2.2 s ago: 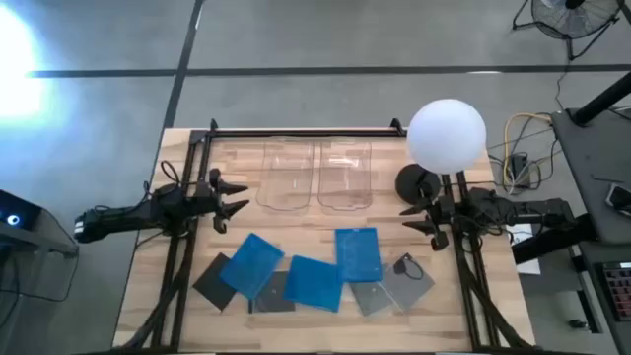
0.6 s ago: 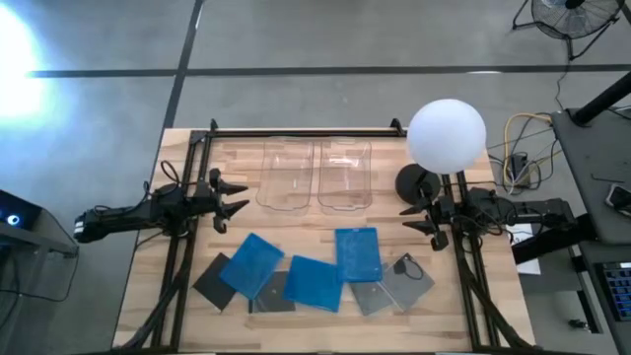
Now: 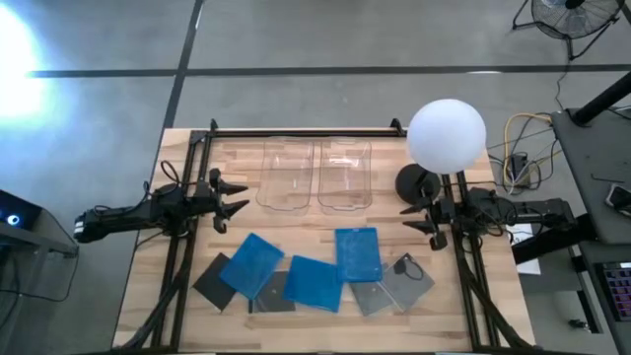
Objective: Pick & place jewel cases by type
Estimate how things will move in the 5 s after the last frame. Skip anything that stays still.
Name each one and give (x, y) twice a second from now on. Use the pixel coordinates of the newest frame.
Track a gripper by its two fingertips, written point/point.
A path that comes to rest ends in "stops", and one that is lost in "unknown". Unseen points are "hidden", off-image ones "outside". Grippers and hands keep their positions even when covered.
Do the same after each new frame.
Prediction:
blue plastic disc case: (358, 254) (358, 254) (358, 254) (358, 254) (358, 254) (358, 254) (358, 254) (358, 254) (357, 254) (350, 254) (343, 251)
robot's left gripper: (249, 191)/(251, 201) (249, 191)/(251, 201) (247, 188)/(247, 195) (248, 188)/(245, 189) (248, 196)/(244, 193) (259, 212)/(258, 212) (280, 237)/(284, 241) (285, 245)/(290, 250) (300, 242)/(305, 248) (312, 242)/(316, 249) (320, 248)/(323, 256)
robot's right gripper: (401, 222)/(400, 214) (402, 217)/(400, 210) (406, 184)/(404, 183) (393, 220)/(393, 221) (394, 238)/(394, 240) (393, 246)/(396, 249) (387, 244)/(396, 249) (379, 247)/(391, 248) (363, 253)/(375, 253) (357, 250)/(368, 251) (349, 247)/(359, 247)

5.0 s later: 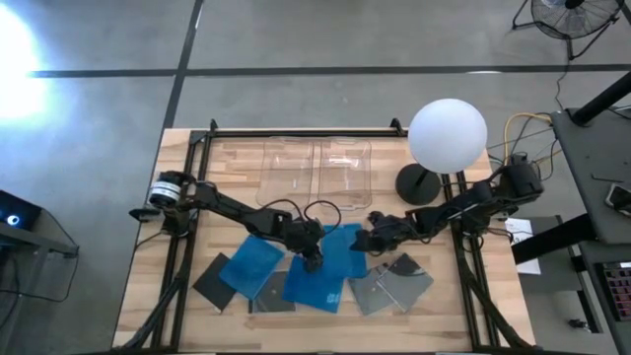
blue plastic disc case: (343, 251) (340, 244) (342, 235) (346, 200) (344, 194) (342, 188) (341, 183) stops
blue plastic disc case: (251, 266) (251, 266) (251, 266) (251, 266) (251, 266) (251, 266) (251, 266) (252, 266) (260, 266) (281, 266) (280, 267)
robot's left gripper: (320, 248)/(323, 256) (319, 248)/(322, 256) (304, 248)/(307, 256) (297, 222)/(301, 231) (295, 221)/(298, 228) (293, 221)/(297, 228) (273, 219)/(279, 226) (233, 242)/(241, 248) (241, 261)/(248, 265) (264, 257)/(270, 260) (265, 260)/(270, 263)
robot's right gripper: (349, 247)/(359, 247) (341, 252)/(347, 251) (348, 260)/(348, 260) (354, 198)/(355, 198) (345, 189)/(346, 188) (339, 192)/(348, 191) (357, 203)/(367, 194) (359, 230)/(369, 223) (344, 248)/(353, 244) (334, 262)/(344, 260) (312, 264)/(322, 263)

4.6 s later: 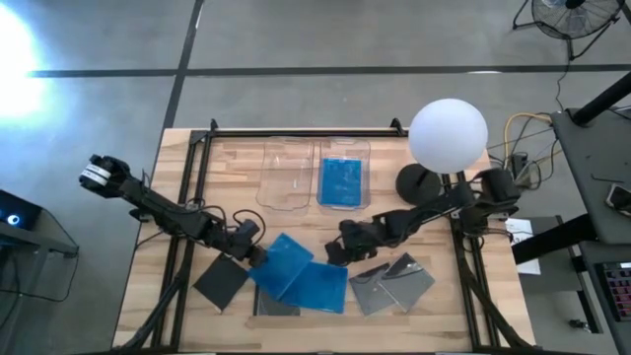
blue plastic disc case: (281, 266) (280, 267) (277, 269) (277, 268) (294, 228) (323, 191) (342, 182) (345, 188) stops
robot's left gripper: (263, 257)/(269, 260) (265, 259)/(270, 263) (266, 260)/(271, 264) (269, 259)/(273, 263) (262, 260)/(262, 263) (262, 238)/(262, 241) (266, 236)/(267, 238) stops
robot's right gripper: (327, 262)/(337, 261) (308, 263)/(318, 262) (291, 256)/(301, 255) (297, 262)/(298, 262) (314, 235)/(315, 234) (354, 178)/(355, 176) (362, 177)/(362, 175) (361, 193)/(362, 190) (358, 179)/(362, 168) (349, 174)/(354, 160) (347, 217)/(350, 205)

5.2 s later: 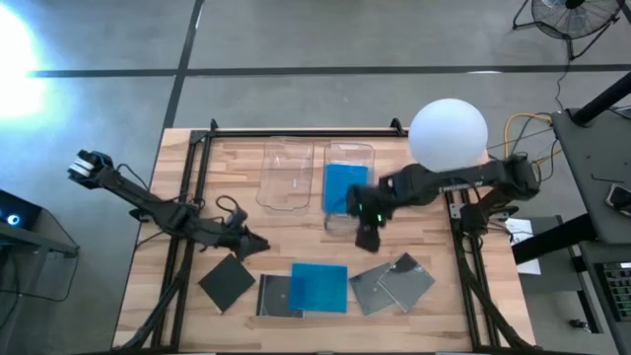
blue plastic disc case: (318, 288) (318, 288) (318, 288) (314, 286) (309, 284) (305, 279) (311, 255) (328, 213) (339, 184) (337, 177) (346, 189)
robot's left gripper: (268, 243)/(270, 247) (265, 270)/(267, 277) (270, 269)/(272, 275) (280, 268)/(283, 275) (280, 278)/(283, 284) (282, 274)/(283, 281) (271, 257)/(274, 264) (267, 240)/(271, 247) stops
robot's right gripper: (360, 243)/(363, 231) (347, 287)/(355, 278) (341, 303)/(351, 296) (327, 302)/(338, 299) (315, 285)/(325, 280) (302, 276)/(309, 270) (310, 265)/(311, 265) (359, 184)/(359, 184) (358, 180)/(359, 180) (331, 189)/(336, 190) (353, 194)/(368, 189)

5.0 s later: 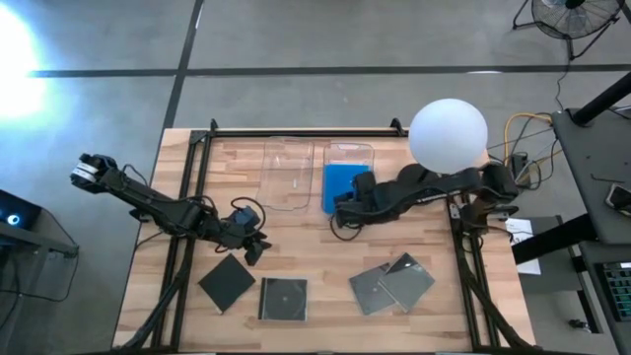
dark gray jewel case: (283, 299) (283, 299) (283, 299) (283, 300) (284, 301) (290, 305) (296, 309) (298, 308) (300, 308) (301, 307) (261, 290)
robot's left gripper: (267, 238)/(271, 244) (259, 260)/(262, 266) (252, 279)/(258, 284) (260, 277)/(266, 282) (263, 281)/(269, 286) (271, 287)/(276, 291) (279, 291)/(283, 294) (284, 298)/(286, 300) (289, 293)/(291, 295) (292, 290)/(293, 291) (299, 301)/(299, 305)
robot's right gripper: (353, 194)/(368, 189) (338, 250)/(347, 238) (310, 278)/(320, 272) (306, 296)/(316, 290) (304, 311)/(314, 306) (304, 314)/(314, 308) (310, 318)/(318, 311) (311, 318)/(318, 309) (307, 316)/(314, 307) (303, 309)/(309, 299) (296, 307)/(302, 298)

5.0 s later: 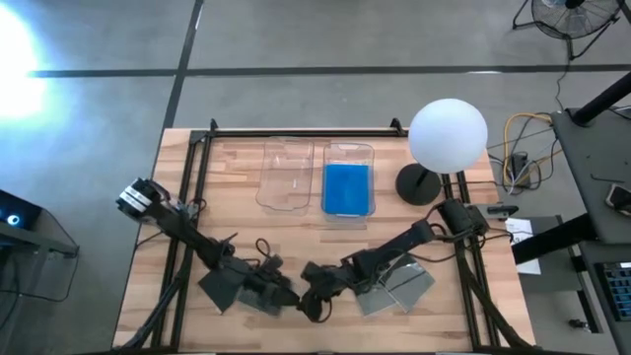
dark gray jewel case: (261, 290) (261, 289) (261, 289) (263, 291) (268, 295) (267, 297) (269, 294) (274, 263) (248, 169) (272, 172) (284, 181)
robot's left gripper: (299, 301)/(299, 305) (254, 268)/(259, 275) (240, 273)/(247, 277) (246, 276)/(252, 279) (260, 287)/(264, 290) (262, 288)/(265, 291) (265, 289)/(265, 289) (265, 259)/(265, 259) (240, 175)/(240, 175) (266, 172)/(266, 172) (278, 184)/(278, 184)
robot's right gripper: (296, 307)/(302, 298) (295, 305)/(302, 298) (289, 300)/(297, 295) (283, 301)/(292, 297) (286, 301)/(294, 296) (285, 300)/(293, 294) (287, 297)/(295, 291) (316, 268)/(325, 258) (325, 245)/(336, 239) stops

